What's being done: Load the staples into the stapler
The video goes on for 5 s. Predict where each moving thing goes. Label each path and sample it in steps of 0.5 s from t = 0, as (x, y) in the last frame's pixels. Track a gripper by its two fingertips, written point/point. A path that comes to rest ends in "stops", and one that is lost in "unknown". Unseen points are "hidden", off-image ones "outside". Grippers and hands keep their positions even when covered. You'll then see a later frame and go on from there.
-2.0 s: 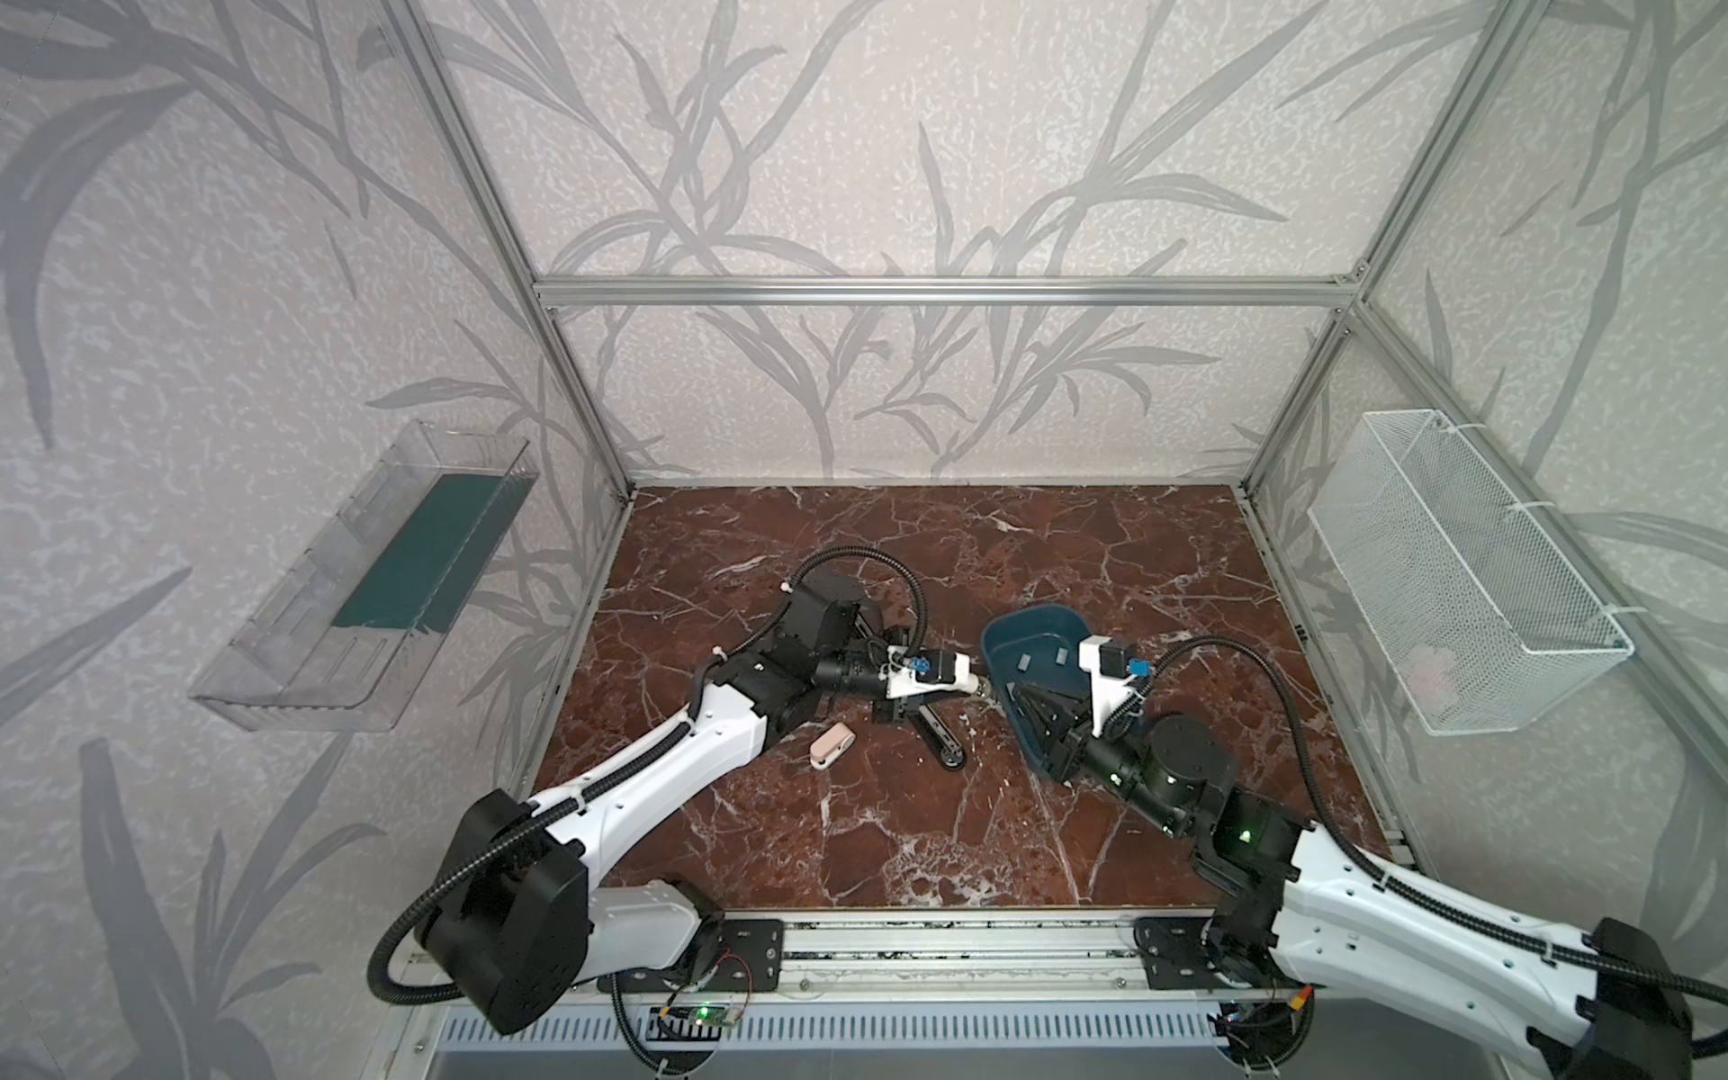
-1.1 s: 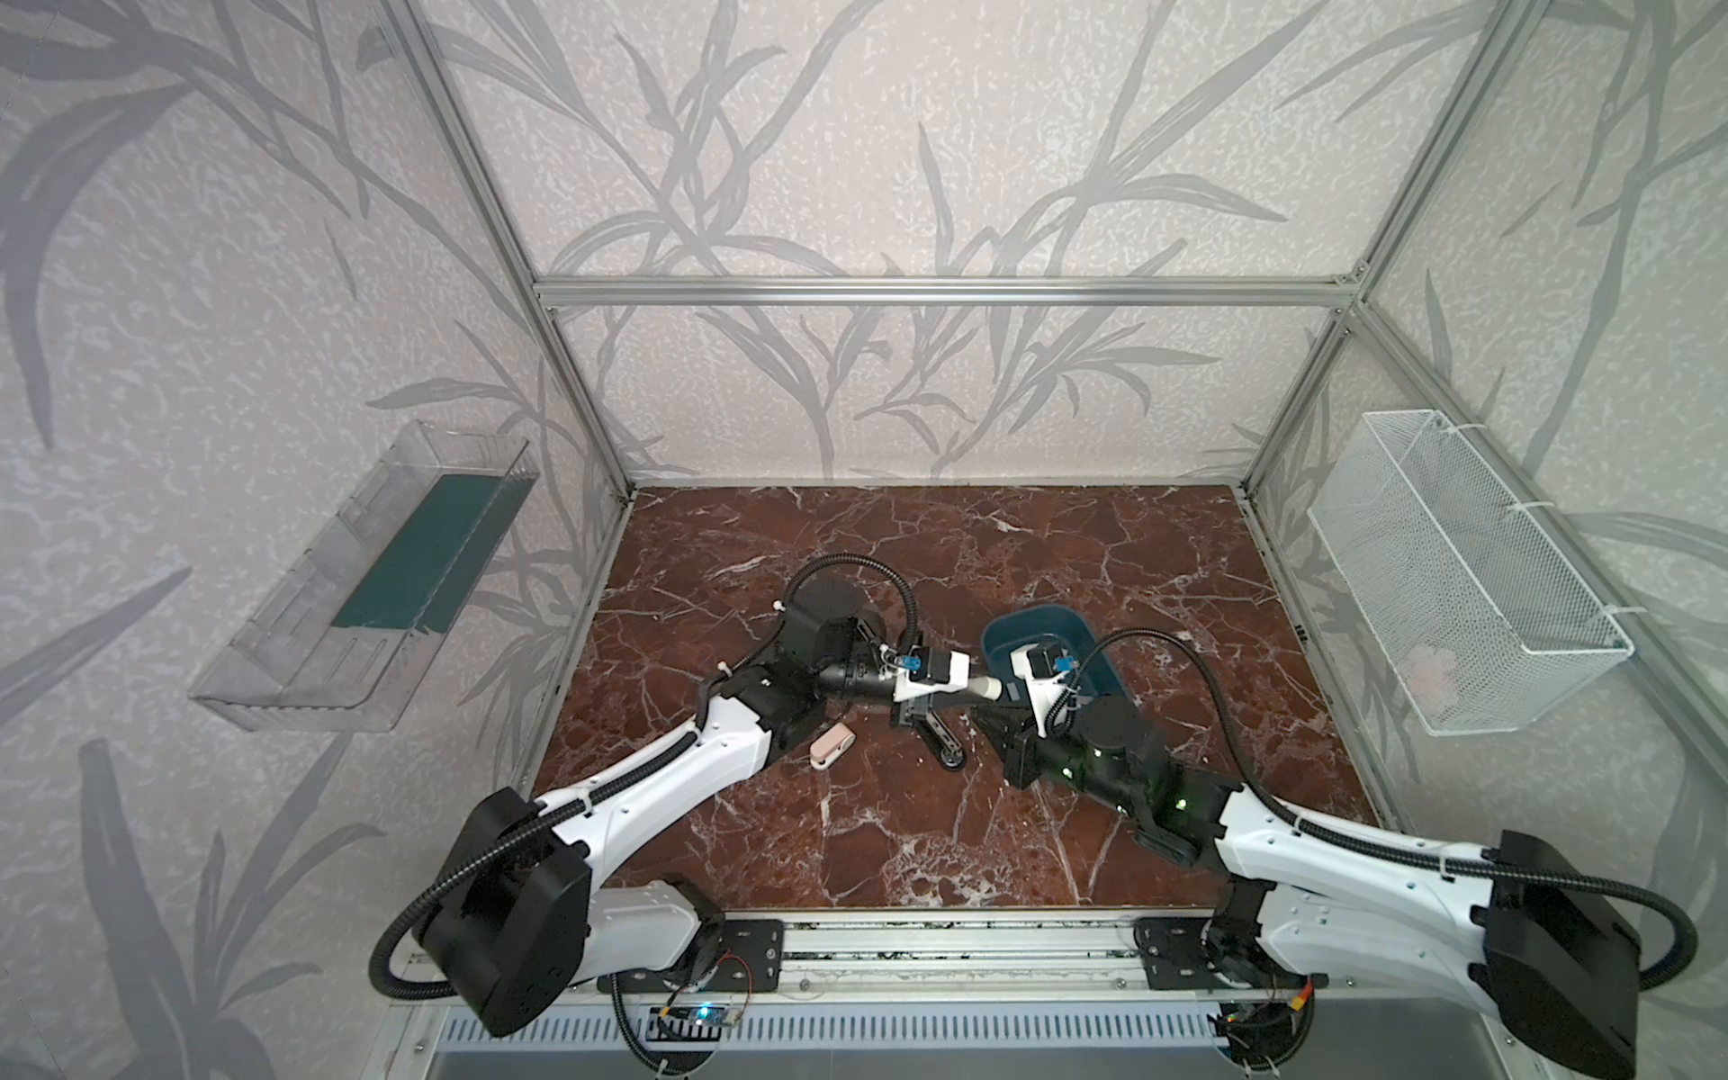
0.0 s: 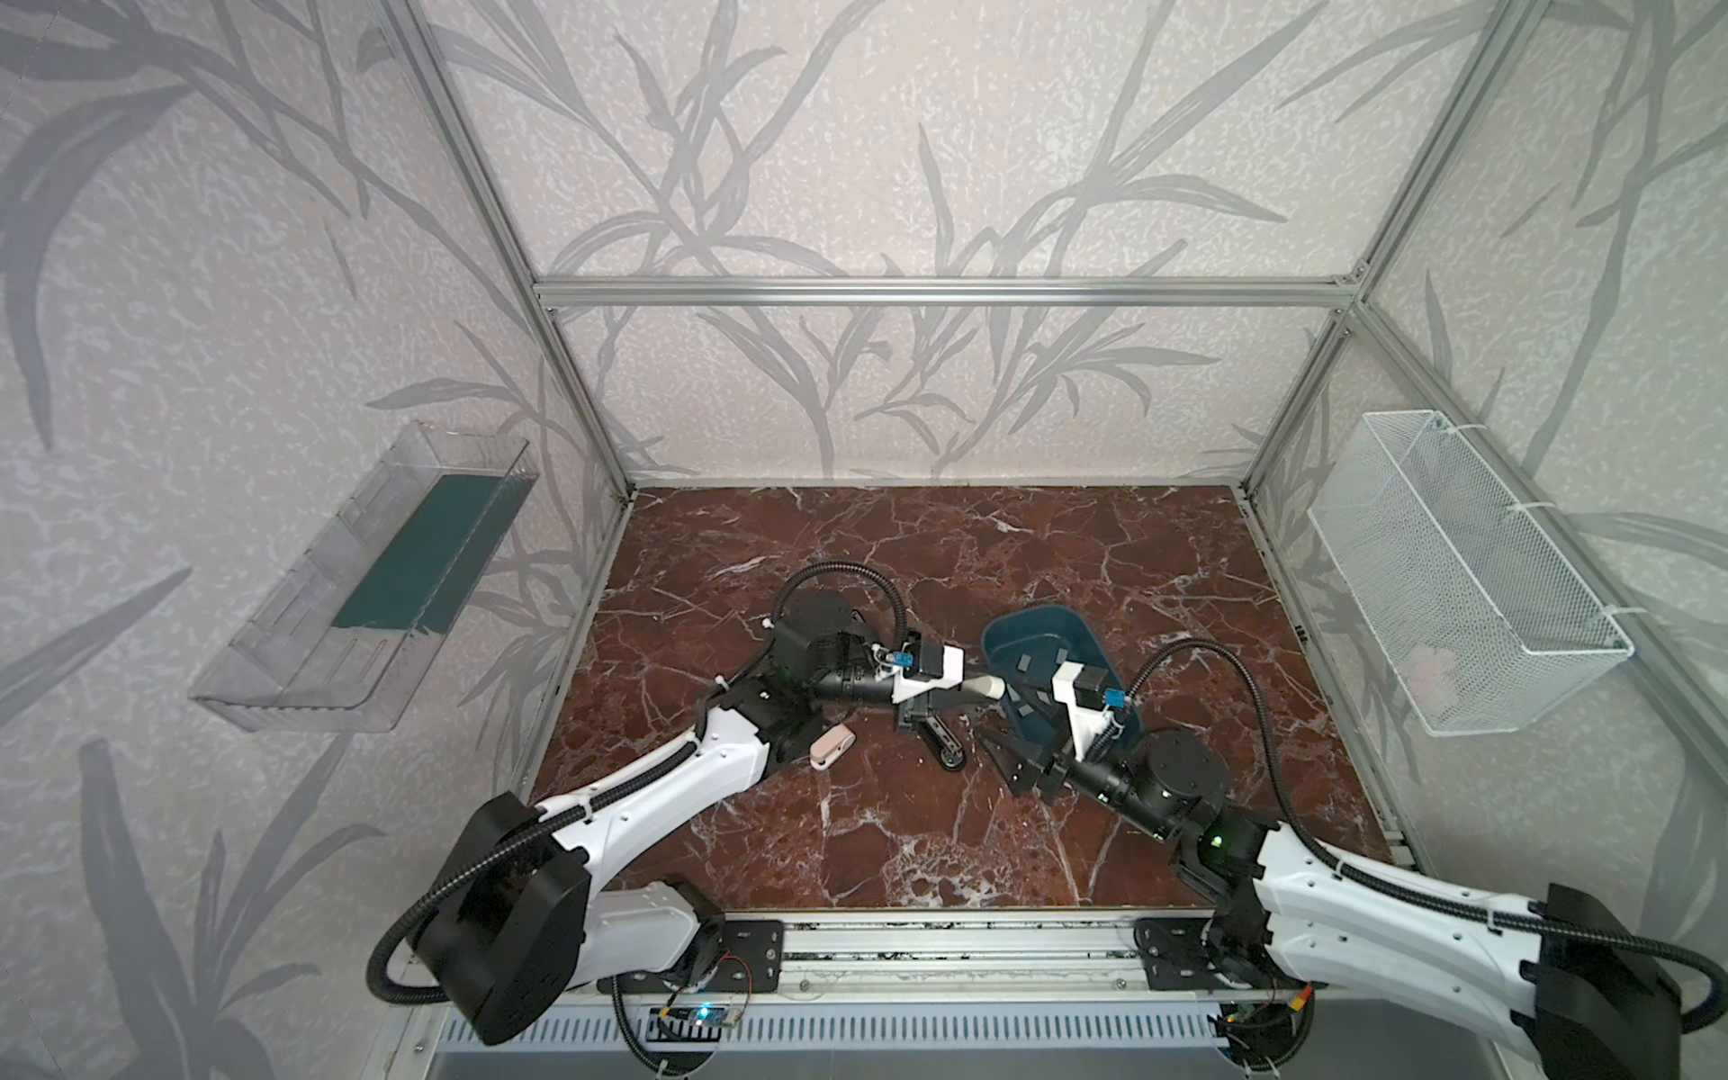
beige stapler: (969, 686) (970, 696) (972, 713) (978, 721) (979, 724) (977, 724) (950, 705) (915, 729) (901, 742) (890, 752) (896, 761)
left gripper: (964, 699)/(964, 675) (965, 709)/(968, 684) (961, 726)/(969, 699) (961, 735)/(971, 706) (960, 739)/(971, 707) (959, 742)/(969, 707) (845, 621)/(832, 602) (848, 643)/(840, 622) (848, 646)/(840, 624) (847, 651)/(839, 630) (842, 667)/(837, 645)
right gripper: (977, 737)/(1004, 702) (982, 755)/(1010, 719) (980, 767)/(1015, 734) (969, 755)/(997, 730) (965, 751)/(991, 728) (964, 748)/(988, 726) (937, 724)/(961, 705) (907, 749)/(928, 725) (891, 755)/(913, 734) (881, 765)/(903, 744) (886, 772)/(907, 753)

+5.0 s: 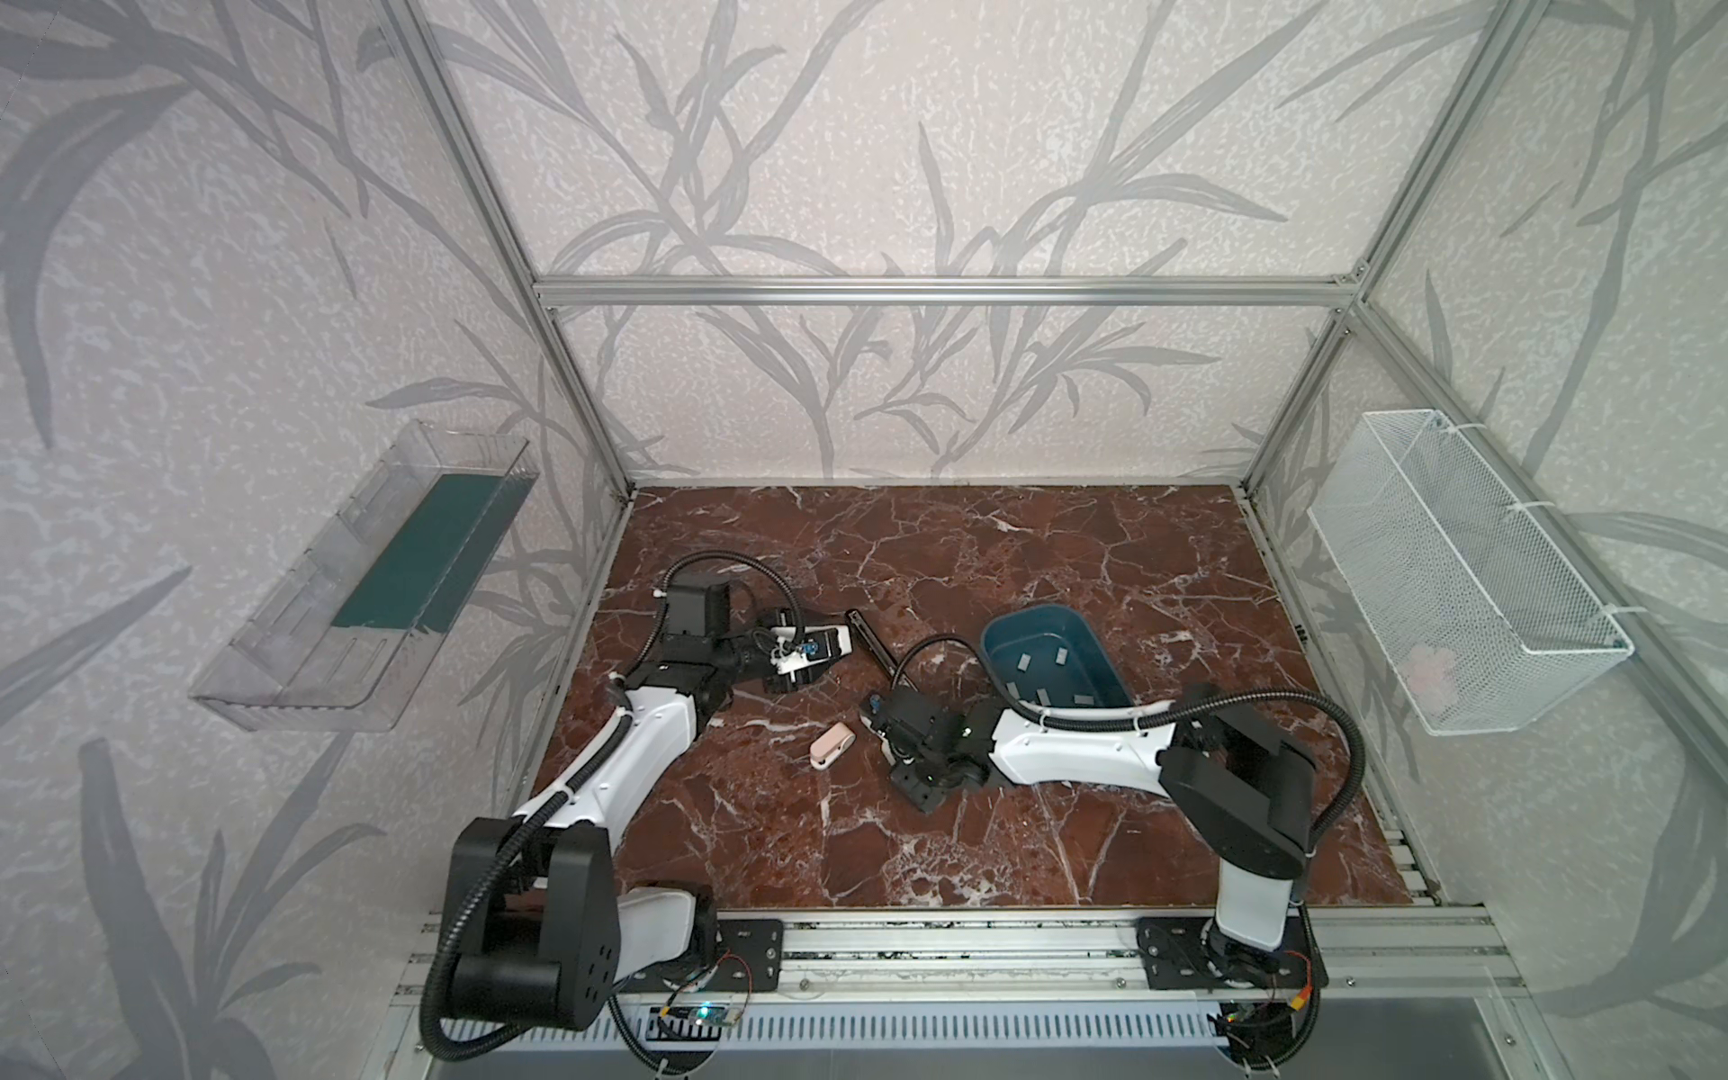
left gripper: (842, 667)/(837, 645) (827, 706)/(835, 685) (819, 758)/(841, 739) (824, 771)/(850, 751) (828, 784)/(855, 762) (831, 781)/(858, 761) (821, 717)/(827, 704) (811, 654)/(789, 647) (823, 726)/(805, 712) (825, 740)/(809, 724) (835, 760)/(821, 737)
right gripper: (886, 772)/(907, 753) (915, 767)/(937, 749) (977, 723)/(993, 710) (975, 721)/(991, 707) (975, 721)/(991, 707) (975, 721)/(991, 707) (962, 748)/(979, 733) (944, 794)/(963, 776) (932, 832)/(950, 808) (905, 814)/(927, 794) (914, 811)/(935, 794)

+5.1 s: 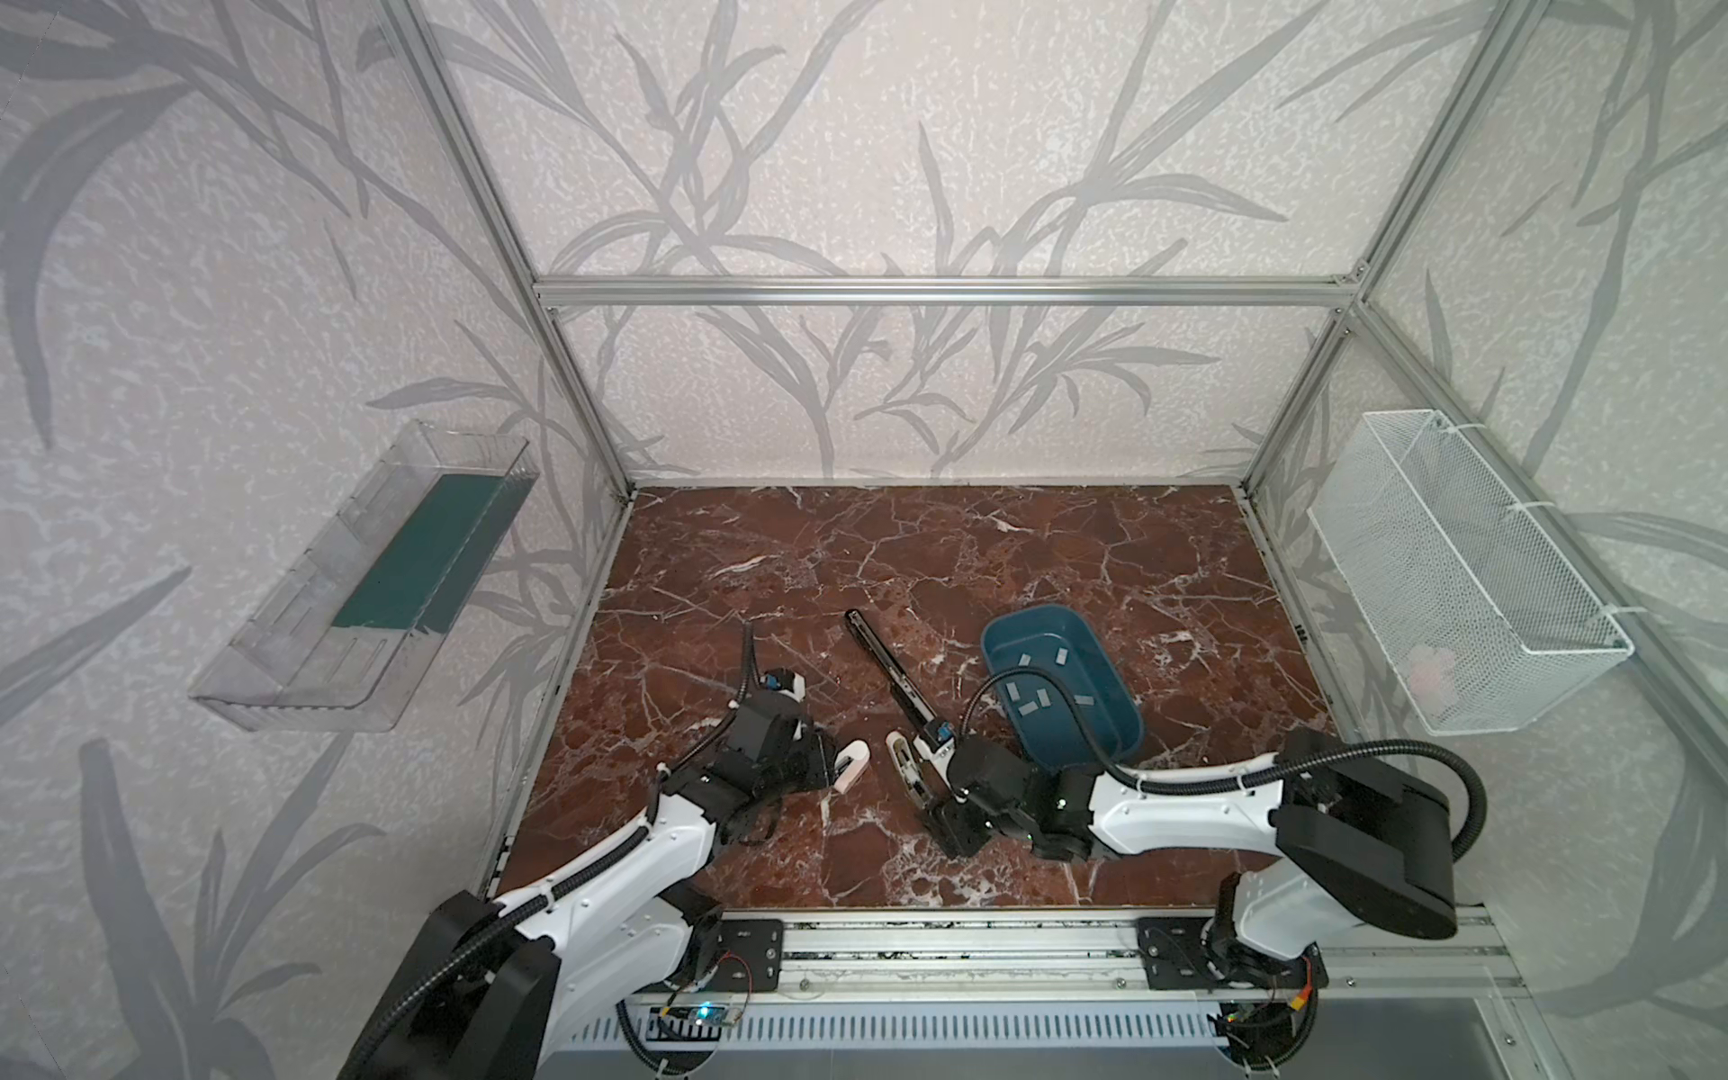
small pink stapler: (848, 764) (851, 752) (857, 738) (865, 730) (849, 720) (834, 725) (823, 732) (821, 733) (823, 732) (830, 721) hidden
right gripper: (915, 810)/(937, 794) (922, 815)/(942, 799) (926, 818)/(945, 802) (926, 818)/(945, 802) (915, 805)/(939, 789) (869, 788)/(894, 771) (825, 775)/(849, 756) (818, 775)/(842, 756) (822, 766)/(847, 747) (832, 747)/(854, 728) (864, 723)/(886, 706)

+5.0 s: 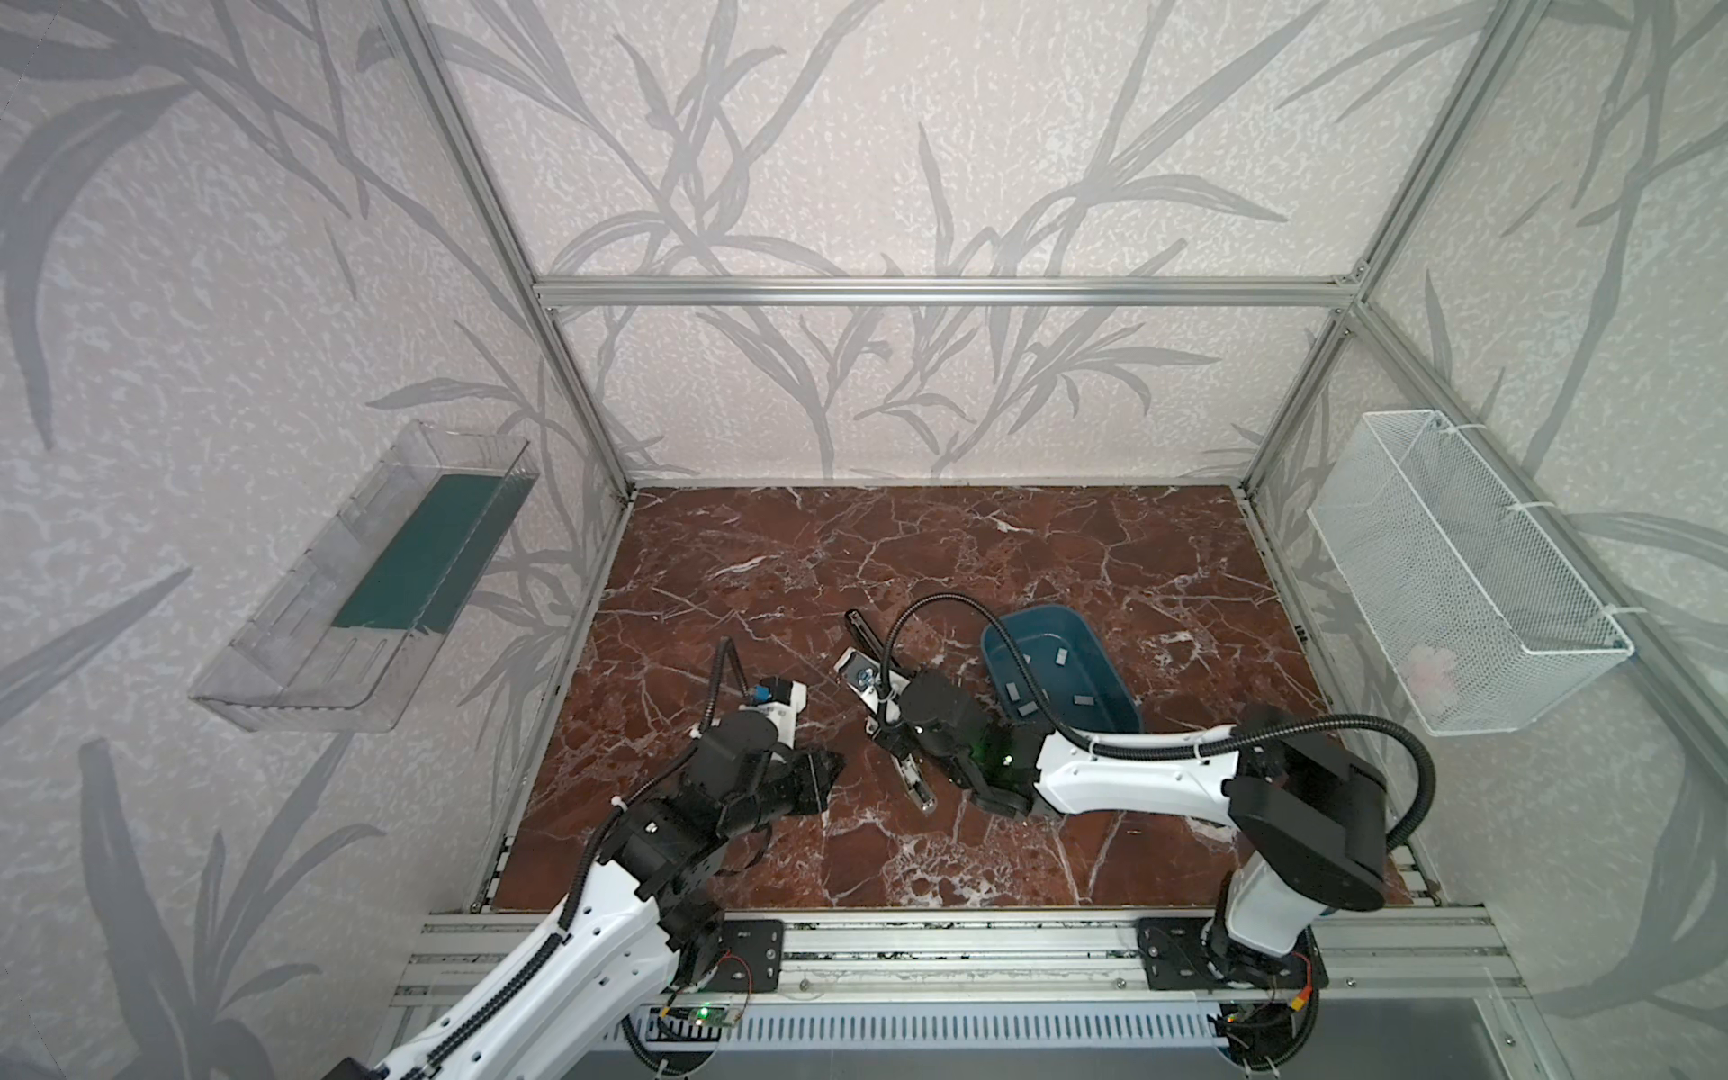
small pink stapler: hidden (880, 713) (880, 711) hidden hidden hidden hidden hidden hidden (805, 759) (805, 759)
left gripper: (842, 775)/(832, 751) (860, 741)/(850, 719) (883, 724)/(870, 700) (886, 714)/(868, 694) (888, 710)/(869, 692) (877, 712)/(858, 693) (845, 734)/(828, 715) (822, 755)/(806, 736) (797, 727)/(780, 698) (769, 666)/(752, 623) (776, 610)/(764, 562)
right gripper: (867, 721)/(888, 705) (927, 748)/(945, 729) (968, 762)/(982, 743) (981, 758)/(997, 741) (981, 756)/(997, 740) (971, 762)/(987, 743) (931, 784)/(953, 764) (888, 817)/(915, 793) (842, 834)/(868, 807) (802, 822)/(826, 797) (797, 796)/(821, 774)

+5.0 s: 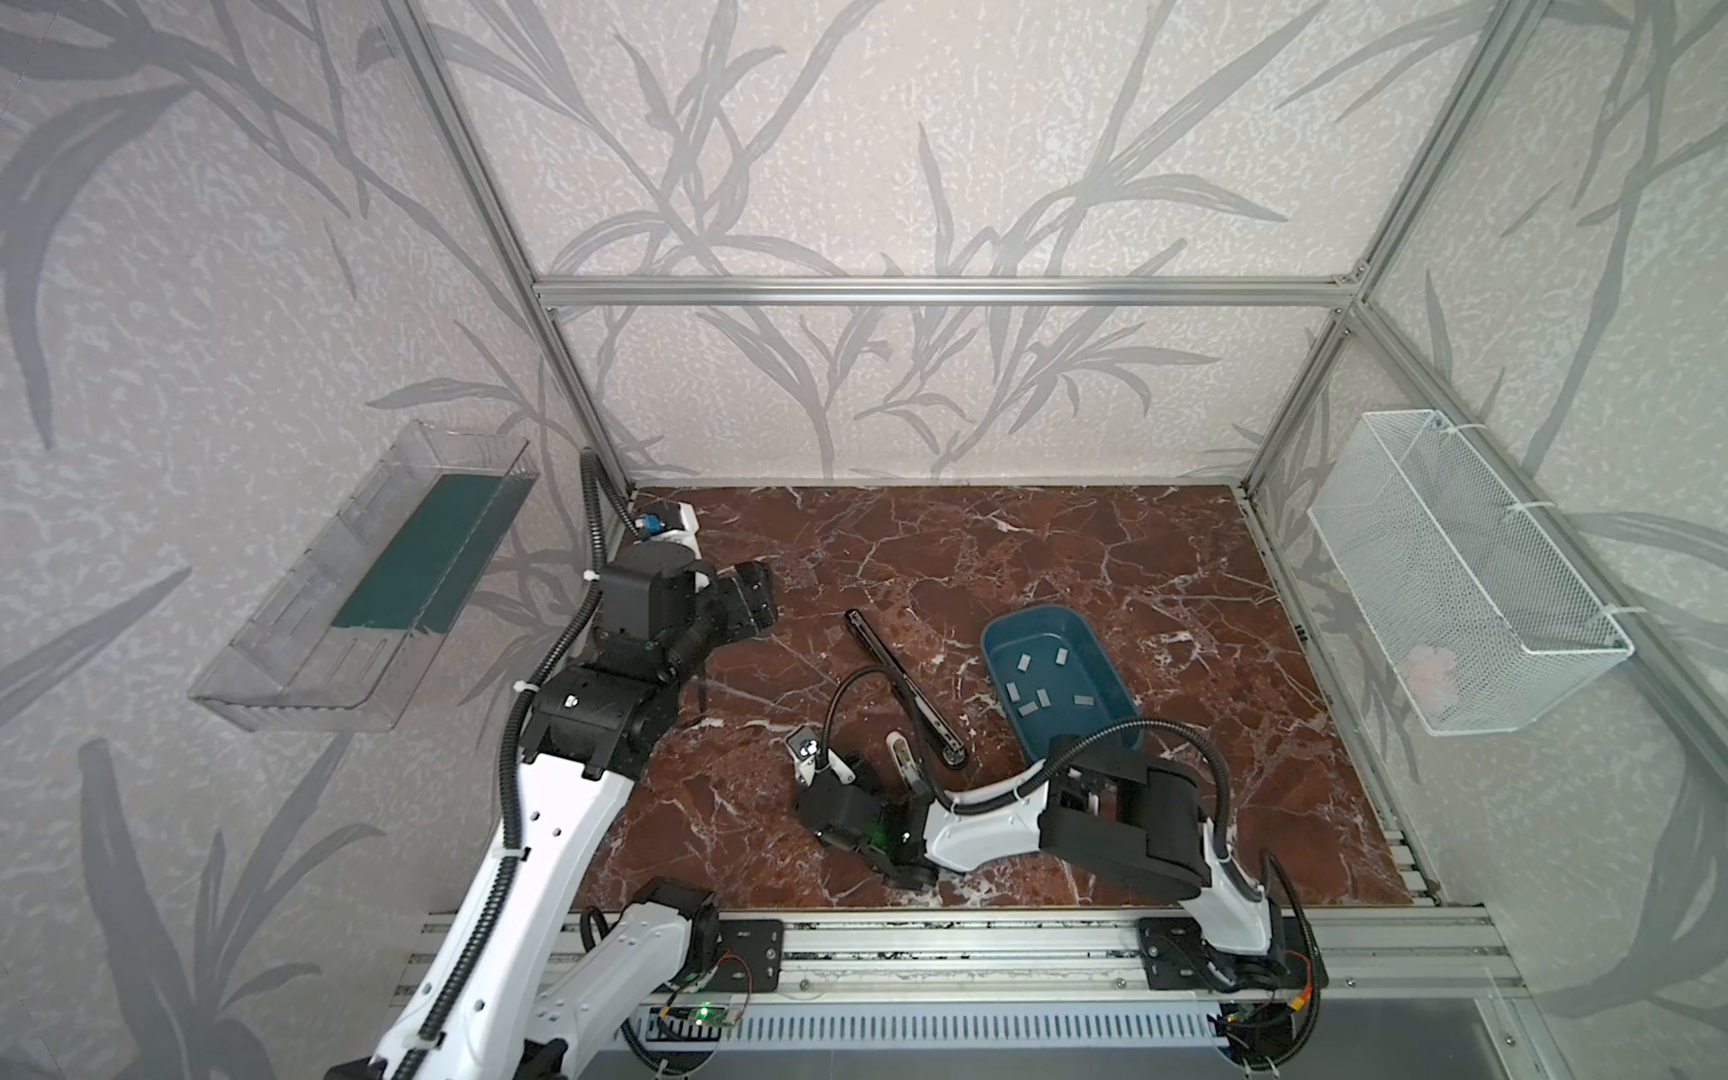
small pink stapler: (805, 759) (813, 757) (819, 754) (830, 754) (856, 768) (866, 770) (880, 778) stops
left gripper: (775, 610)/(761, 562) (791, 610)/(798, 566) (801, 626)/(803, 589) (813, 656)/(799, 627) (843, 711)/(832, 687) (866, 761)/(869, 734) (880, 796)/(891, 767) stops
right gripper: (796, 796)/(821, 775) (805, 786)/(829, 765) (815, 779)/(838, 759) (830, 777)/(851, 758) (854, 785)/(873, 766) (867, 790)/(885, 771) (883, 799)/(899, 780) stops

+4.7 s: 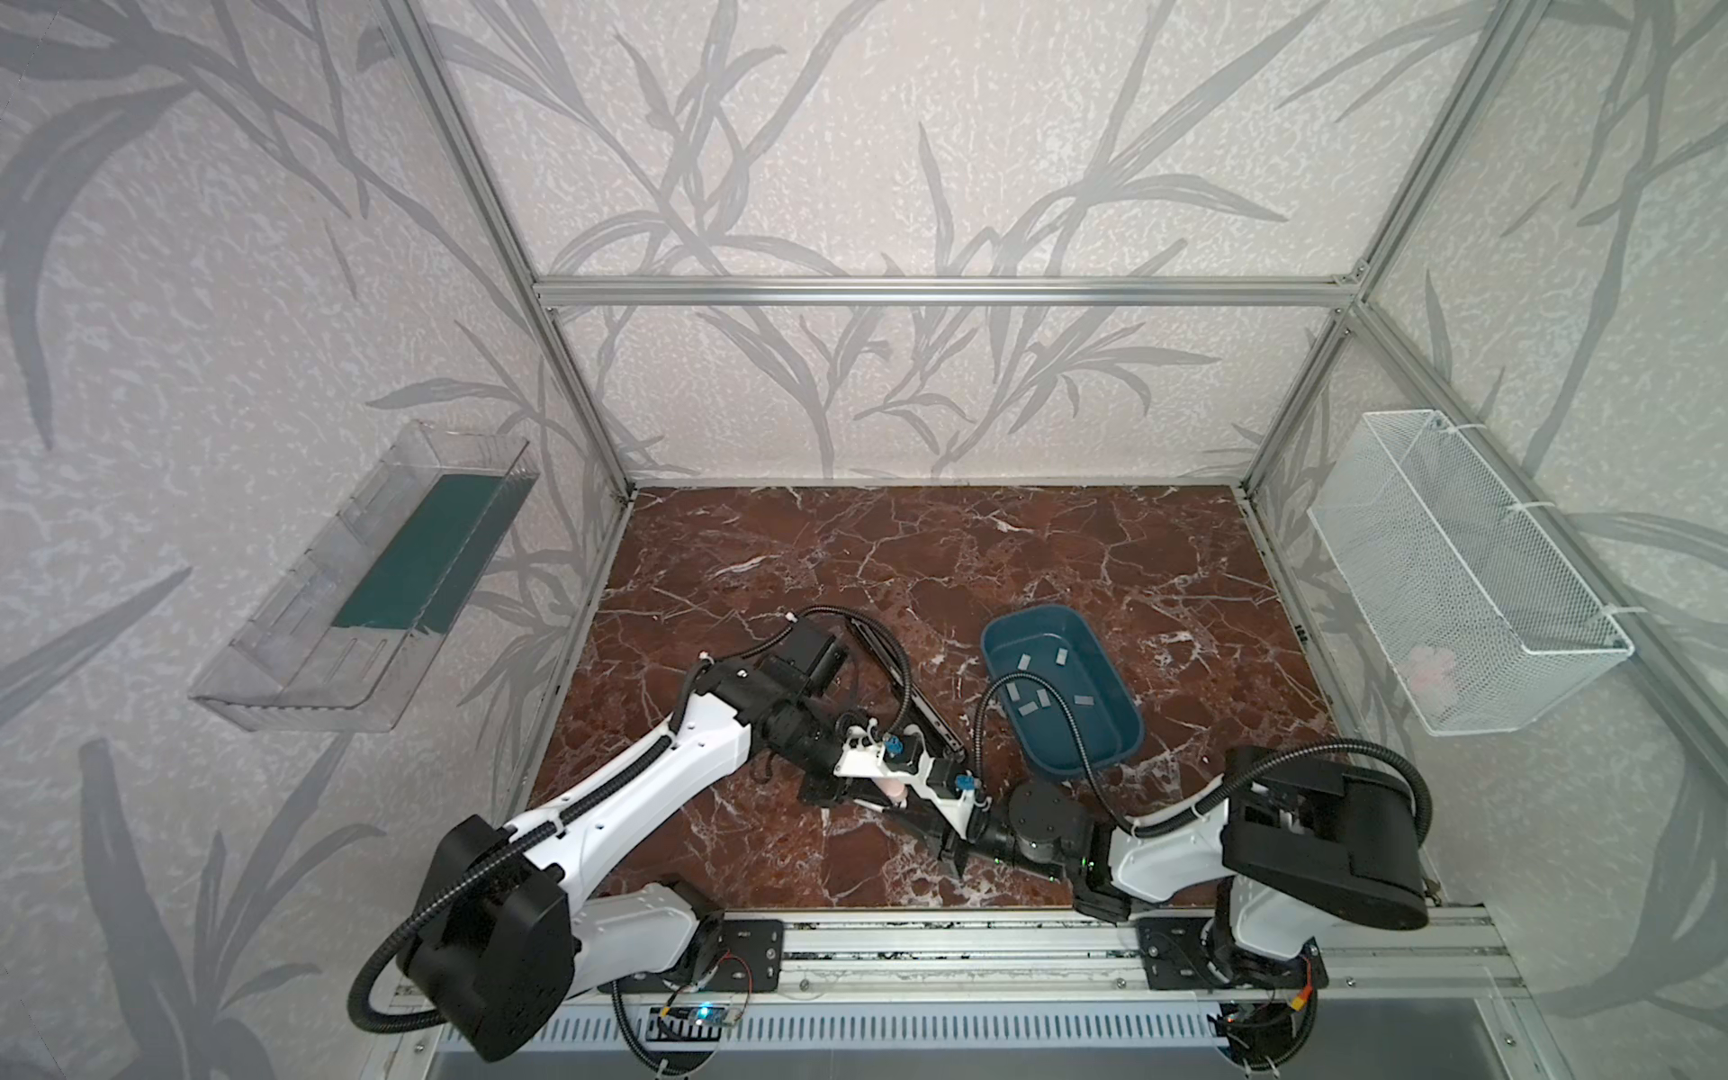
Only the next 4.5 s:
small pink stapler: (886, 786) (880, 767) (881, 760) (882, 752) (883, 745) (884, 749) (885, 753) hidden hidden hidden
left gripper: (880, 802)/(894, 775) (883, 786)/(888, 756) (883, 778)/(887, 749) (883, 769)/(887, 742) (883, 761)/(886, 734) (882, 766)/(883, 736) (880, 771)/(881, 737) (835, 724)/(838, 685) (778, 664)/(786, 621) (778, 664)/(786, 621)
right gripper: (891, 813)/(910, 786) (886, 799)/(904, 772) (882, 790)/(901, 764) (878, 781)/(897, 756) (875, 772)/(894, 748) (875, 771)/(894, 748) (875, 770)/(894, 748) (846, 774)/(865, 754) (810, 780)/(829, 761) (815, 772)/(834, 753)

